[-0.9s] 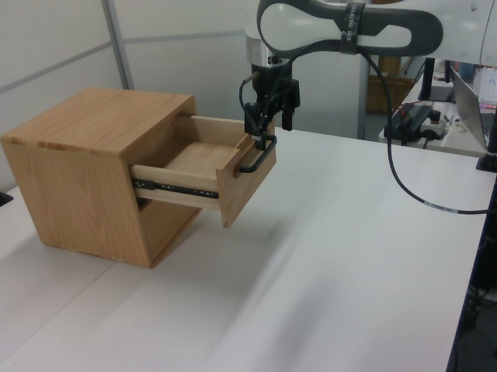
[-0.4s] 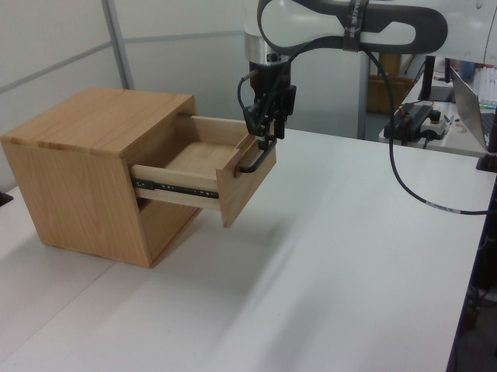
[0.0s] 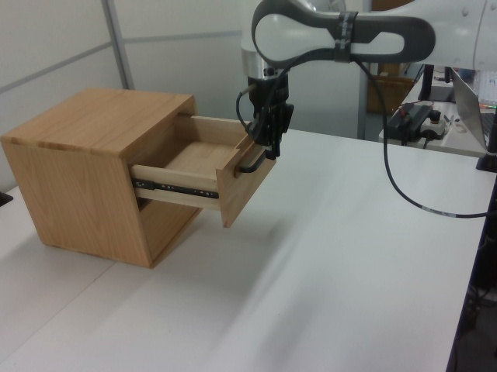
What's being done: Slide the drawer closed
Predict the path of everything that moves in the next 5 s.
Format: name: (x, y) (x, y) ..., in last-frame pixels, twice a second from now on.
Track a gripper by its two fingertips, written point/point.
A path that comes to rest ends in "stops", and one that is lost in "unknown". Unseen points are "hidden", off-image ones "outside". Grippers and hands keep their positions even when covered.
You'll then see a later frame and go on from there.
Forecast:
wooden drawer with black handle: (210, 165) (210, 165) (192, 162) (168, 158) (155, 156) stops
gripper: (275, 155)/(271, 158) (263, 172)/(263, 172) (238, 162)/(238, 162) (197, 153)/(197, 153) (176, 151)/(176, 151) (183, 147)/(183, 148) (226, 127)/(226, 127) (274, 133)/(265, 140) (283, 127)/(262, 145) (282, 131)/(258, 151) (281, 131)/(258, 152)

